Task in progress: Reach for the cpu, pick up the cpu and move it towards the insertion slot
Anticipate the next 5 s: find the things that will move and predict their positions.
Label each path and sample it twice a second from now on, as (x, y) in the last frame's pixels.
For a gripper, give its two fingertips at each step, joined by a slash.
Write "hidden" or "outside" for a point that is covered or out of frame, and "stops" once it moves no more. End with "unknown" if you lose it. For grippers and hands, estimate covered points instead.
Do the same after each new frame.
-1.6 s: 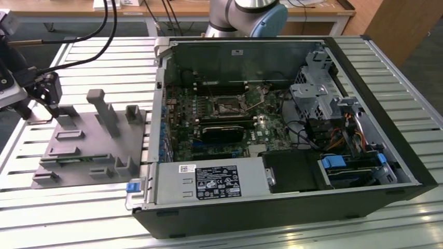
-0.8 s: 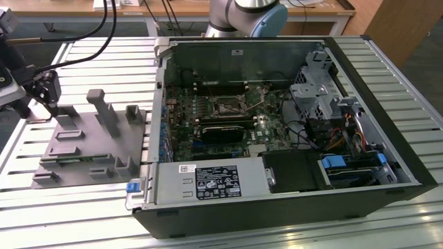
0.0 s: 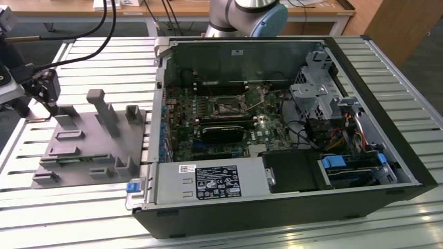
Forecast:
square silver CPU chip: (38, 111) (37, 110) (37, 110) (36, 109) (36, 109) (35, 108) (35, 108) (34, 107) (33, 107) stops
black two-finger gripper: (25, 113)/(54, 111) (24, 113)/(54, 111) (23, 113)/(53, 110) (23, 112)/(52, 110) (22, 112)/(52, 109) (21, 111)/(51, 109) (21, 111)/(51, 108) (20, 110)/(51, 108) (20, 109)/(50, 107) stops

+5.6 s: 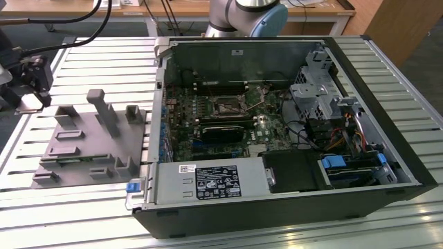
square silver CPU chip: (30, 103) (28, 102) (28, 102) (26, 101) (24, 98) (22, 95) (17, 90) (12, 84) (10, 81) (7, 78) (5, 75)
black two-finger gripper: (16, 106)/(46, 104) (14, 105)/(46, 102) (13, 104)/(45, 102) (12, 103)/(44, 101) (10, 101)/(42, 98) (7, 98)/(40, 95) (3, 92)/(35, 89) (0, 86)/(30, 83) (0, 83)/(28, 80) (0, 80)/(25, 77) (0, 77)/(23, 74)

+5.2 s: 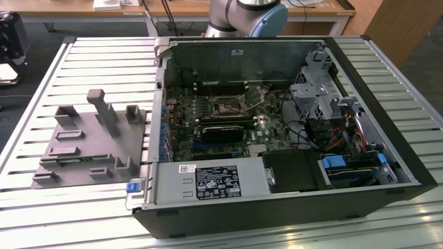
square silver CPU chip: (4, 74) (3, 72) (3, 70) (5, 69) (11, 69) (19, 68) (27, 68) (33, 68) (37, 68) (41, 68) (45, 68)
black two-finger gripper: (0, 76)/(22, 73) (0, 74)/(22, 70) (0, 72)/(22, 69) (0, 71)/(25, 68) (0, 71)/(31, 68) (4, 71)/(39, 68) (11, 71)/(47, 68) (16, 70)/(53, 68) (20, 70)/(57, 67) (25, 70)/(61, 67) (30, 70)/(65, 67)

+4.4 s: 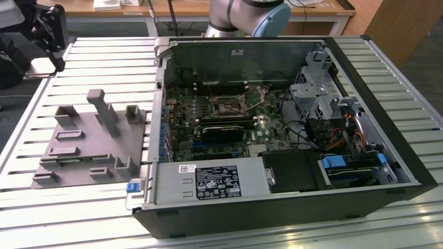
square silver CPU chip: (40, 68) (45, 68) (54, 68) (66, 67) (72, 67) (77, 67) (82, 66) (88, 66) (97, 65) (108, 65) (120, 65)
black two-finger gripper: (24, 70)/(60, 67) (29, 70)/(64, 67) (38, 70)/(73, 67) (51, 69)/(85, 67) (57, 69)/(91, 67) (62, 69)/(95, 67) (67, 68)/(100, 66) (73, 68)/(106, 66) (82, 68)/(115, 66) (93, 68)/(125, 66) (105, 67)/(137, 65)

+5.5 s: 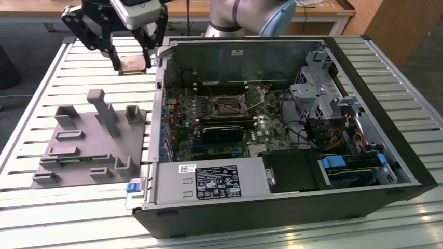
square silver CPU chip: (132, 64) (146, 64) (159, 63) (172, 63) (183, 62) (193, 61) (203, 59) (213, 58) (220, 56) (227, 55) (234, 53)
black two-finger gripper: (117, 67)/(148, 65) (131, 67)/(162, 64) (144, 66)/(175, 64) (158, 66)/(188, 63) (168, 64)/(198, 62) (179, 63)/(208, 61) (190, 62)/(218, 59) (199, 60)/(226, 58) (206, 59)/(233, 57) (214, 57)/(240, 55) (221, 56)/(247, 54)

